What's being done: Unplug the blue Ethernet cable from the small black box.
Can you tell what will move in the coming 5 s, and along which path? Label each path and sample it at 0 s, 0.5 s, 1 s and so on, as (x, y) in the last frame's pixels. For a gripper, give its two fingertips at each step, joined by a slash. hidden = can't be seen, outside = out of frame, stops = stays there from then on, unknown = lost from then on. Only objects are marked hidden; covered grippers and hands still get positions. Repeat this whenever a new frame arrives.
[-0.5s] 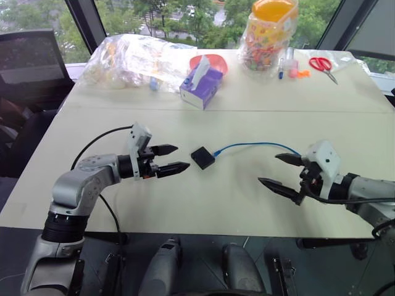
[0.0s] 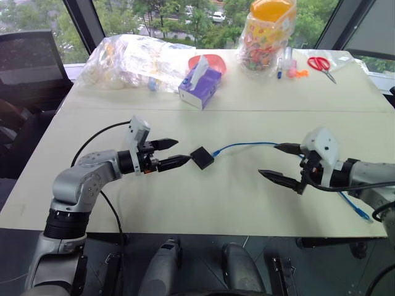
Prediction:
small black box: (201, 158) (201, 158) (201, 158) (197, 151) (192, 143) (207, 123) (216, 118) (210, 124) (208, 128) (203, 134) (203, 135)
blue Ethernet cable: (296, 155) (296, 155) (296, 155) (292, 154) (287, 151) (295, 150) (298, 156) (295, 159) (294, 160) (292, 161) (291, 163)
left gripper: (179, 142)/(191, 157) (175, 142)/(189, 158) (172, 143)/(186, 160) (170, 141)/(185, 158) (171, 140)/(186, 157) (181, 130)/(195, 147) (201, 121)/(210, 137) (206, 123)/(212, 136) (206, 126)/(209, 132) (200, 130)/(203, 136) (202, 132)/(204, 137)
right gripper: (273, 146)/(258, 171) (246, 139)/(238, 163) (218, 133)/(218, 155) (214, 137)/(215, 153) (209, 136)/(210, 145) (223, 125)/(223, 128) (234, 119)/(232, 124) (229, 123)/(228, 128) (227, 126)/(226, 132) (232, 124)/(226, 144) (220, 130)/(217, 146)

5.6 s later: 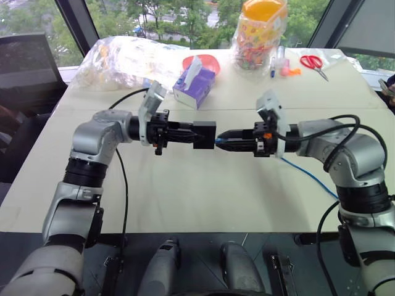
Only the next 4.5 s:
small black box: (204, 135) (205, 135) (205, 135) (206, 136) (206, 136) (209, 138) (211, 137) (212, 135) (219, 134) (225, 133)
blue Ethernet cable: (292, 164) (293, 165) (293, 165) (293, 165) (294, 166) (297, 167) (307, 163) (320, 155) (325, 154) (326, 154)
left gripper: (203, 132)/(205, 138) (204, 132)/(205, 138) (204, 132)/(206, 138) (204, 132)/(206, 138) (204, 133)/(206, 139) (207, 135)/(209, 140) (210, 135)/(212, 141) (211, 134)/(213, 140) (219, 132)/(221, 137) (225, 131)/(228, 136)
right gripper: (217, 136)/(215, 144) (218, 136)/(216, 149) (218, 135)/(215, 153) (219, 136)/(216, 150) (220, 140)/(216, 146) (223, 142)/(220, 147) (241, 135)/(239, 139) (267, 123)/(266, 125) (282, 121)/(270, 126) (290, 122)/(265, 131)

